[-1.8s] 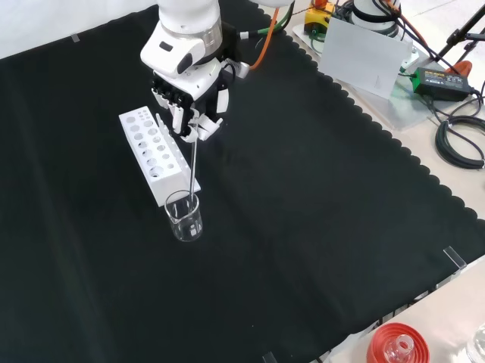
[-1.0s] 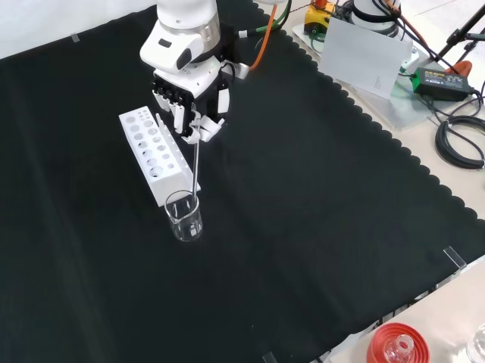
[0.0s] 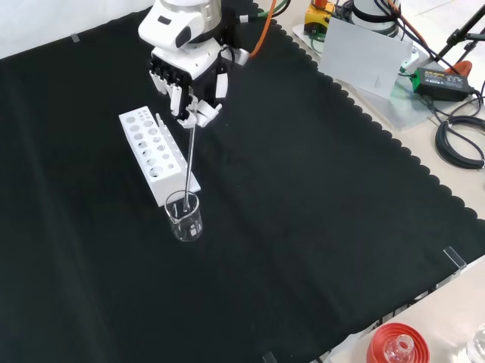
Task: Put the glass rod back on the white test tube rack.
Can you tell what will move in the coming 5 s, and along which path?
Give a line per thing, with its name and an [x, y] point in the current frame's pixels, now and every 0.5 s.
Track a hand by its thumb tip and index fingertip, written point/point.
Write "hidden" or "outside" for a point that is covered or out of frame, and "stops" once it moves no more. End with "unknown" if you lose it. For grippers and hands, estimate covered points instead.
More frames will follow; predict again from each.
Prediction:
glass rod: [190, 159] [186, 144] [178, 126] [164, 104] [158, 91] [159, 89] [166, 93] [172, 96] [176, 101] [177, 105] [174, 107]
white and black robot hand: [200, 123]/[189, 125] [198, 106]/[187, 107] [190, 88]/[179, 87] [176, 67]/[164, 65] [171, 56]/[159, 54] [171, 55]/[160, 53] [178, 58]/[167, 56] [183, 62]/[172, 61] [186, 67]/[175, 67] [187, 73]/[176, 72] [183, 75]/[172, 74]

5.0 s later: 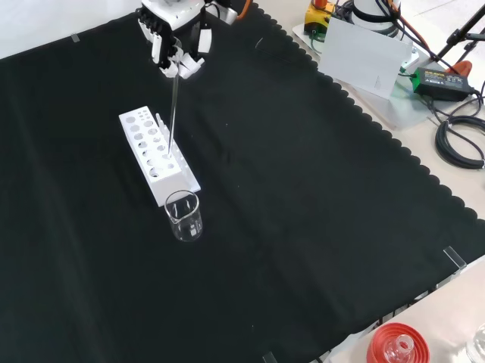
glass rod: [174, 107] [169, 106] [170, 110] [171, 117] [165, 132] [160, 137] [155, 139] stops
white and black robot hand: [183, 75]/[172, 74] [179, 73]/[167, 72] [180, 77]/[168, 76] [180, 83]/[170, 83] [172, 100]/[161, 101] [162, 107]/[152, 108] [154, 110]/[144, 111] [153, 111]/[140, 112] [154, 112]/[129, 118] [155, 113]/[118, 123] [157, 113]/[105, 127]

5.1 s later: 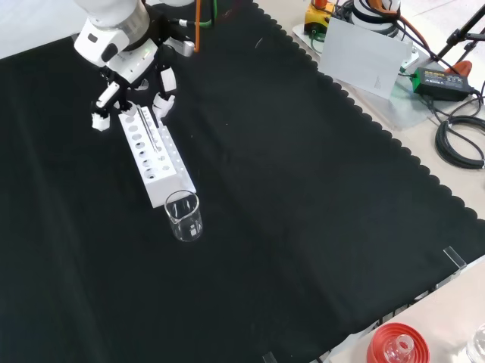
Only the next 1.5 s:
white and black robot hand: [158, 113]/[101, 126] [156, 102]/[95, 113] [152, 91]/[127, 98] [145, 88]/[133, 91]

